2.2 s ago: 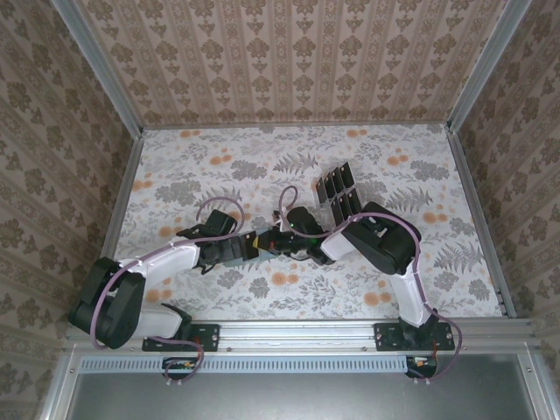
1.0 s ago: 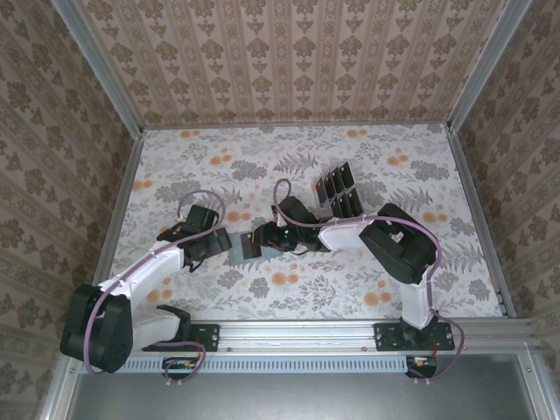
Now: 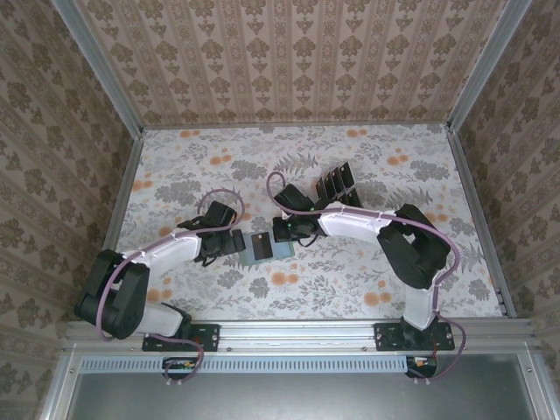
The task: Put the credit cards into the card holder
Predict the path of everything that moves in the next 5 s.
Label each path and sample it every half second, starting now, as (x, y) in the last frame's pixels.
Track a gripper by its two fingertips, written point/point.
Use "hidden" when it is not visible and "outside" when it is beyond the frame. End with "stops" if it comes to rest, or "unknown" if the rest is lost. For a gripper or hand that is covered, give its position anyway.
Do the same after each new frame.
black credit card: (262, 246) (261, 246) (260, 246) (256, 247) (250, 248) stops
robot's left gripper: (206, 251)/(235, 243) (201, 249)/(230, 241) (201, 254)/(231, 246) (203, 254)/(232, 247) (204, 253)/(234, 247) (200, 249)/(230, 241) (195, 247)/(225, 238) (197, 248)/(226, 240) (202, 252)/(231, 245) stops
robot's right gripper: (277, 234)/(278, 234) (276, 240)/(276, 240) (272, 241)/(273, 241) (267, 243)/(268, 243) (260, 244)/(261, 244) (271, 244)/(273, 244) (268, 240)/(275, 240) (263, 245)/(264, 245) stops

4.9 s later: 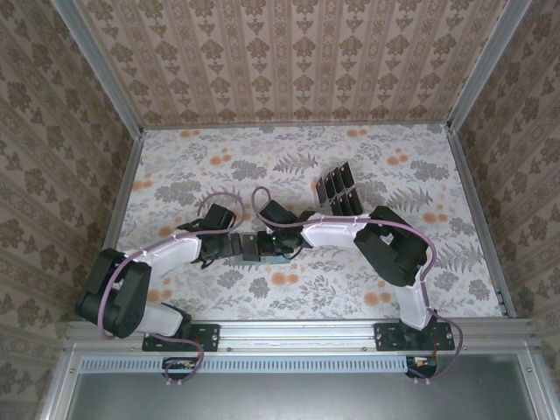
robot's left gripper: (203, 253)/(233, 247) (201, 251)/(231, 244) (203, 247)/(233, 241) (206, 248)/(236, 242) (214, 248)/(244, 244) (228, 251)/(257, 250) stops
robot's right gripper: (261, 251)/(262, 251) (269, 236)/(275, 236) (272, 236)/(281, 235) (272, 243)/(284, 241) (262, 240)/(275, 240) (261, 238)/(272, 240) (260, 238)/(272, 240) (262, 237)/(274, 240) (270, 235)/(283, 237) (268, 239)/(281, 241) (264, 238)/(276, 241)

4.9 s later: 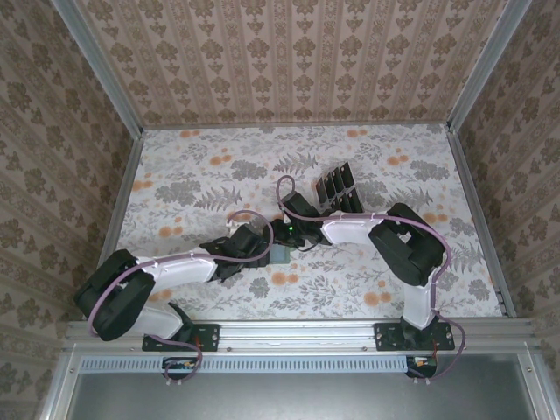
black credit card: (321, 191) (321, 191) (321, 191) (321, 191) hidden (321, 191) (317, 189) (309, 186) (312, 184) (310, 184) (300, 191)
robot's left gripper: (232, 251)/(261, 251) (219, 249)/(250, 247) (201, 243)/(232, 235) (201, 244)/(232, 236) (198, 244)/(229, 236) (202, 244)/(233, 238) stops
robot's right gripper: (265, 238)/(277, 241) (260, 241)/(272, 243) (238, 242)/(250, 243) (240, 241)/(252, 242) (293, 191)/(305, 191) (315, 186)/(322, 184) (322, 189)/(326, 188) (321, 190)/(323, 189) (322, 189)/(325, 189) (322, 189)/(322, 189) (320, 183)/(320, 183)

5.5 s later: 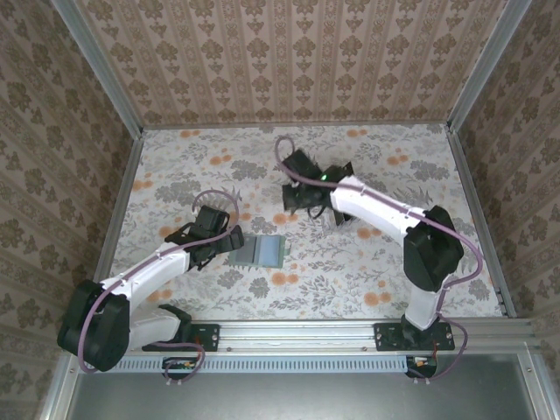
black credit card: (290, 198) (287, 216) (284, 234) (287, 238) (275, 241) (273, 245) (275, 246) (276, 245) (271, 240) stops
robot's left gripper: (205, 243)/(235, 236) (203, 243)/(233, 236) (203, 243)/(233, 236) (208, 243)/(238, 238) (218, 244)/(248, 244) (221, 243)/(252, 244) (218, 246)/(249, 248) (214, 250)/(244, 250) stops
robot's right gripper: (293, 199)/(293, 199) (266, 256)/(266, 256) (281, 248)/(281, 248) (290, 239)/(291, 238) (274, 235)/(274, 235) (278, 247)/(278, 247) (278, 246)/(279, 246) (279, 244)/(279, 245) (277, 241)/(277, 241) (270, 237)/(271, 237) (272, 239)/(272, 239)

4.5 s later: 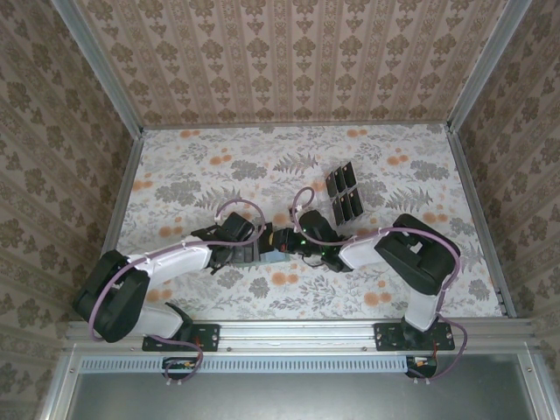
robot's left gripper: (213, 250)/(243, 250) (213, 250)/(243, 250) (213, 250)/(243, 250) (212, 250)/(243, 250) (211, 250)/(241, 250) (211, 254)/(242, 254) (211, 259)/(241, 258) (211, 259)/(241, 258) (211, 259)/(241, 258) (205, 262)/(236, 259) (204, 262)/(235, 258)

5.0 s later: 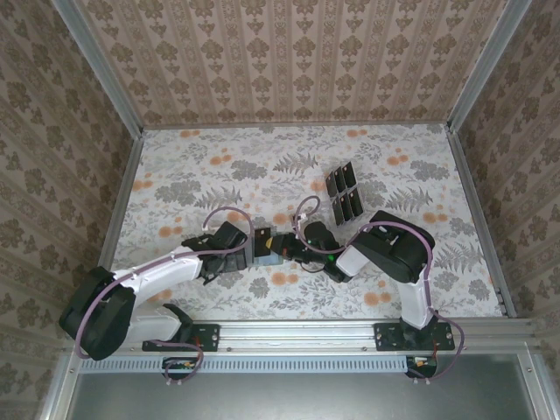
black credit card: (263, 242) (262, 242) (260, 240) (260, 243) (260, 248) (260, 252) (259, 252) (257, 250) (256, 249) stops
robot's right gripper: (268, 243)/(268, 243) (267, 243)/(267, 243) (265, 241)/(265, 241) (264, 244)/(264, 244) (263, 249)/(263, 249) (265, 254)/(265, 254) (263, 253)/(263, 253) (263, 251)/(263, 251) (262, 248)/(262, 249) (261, 248)/(261, 248) (254, 247)/(257, 249)

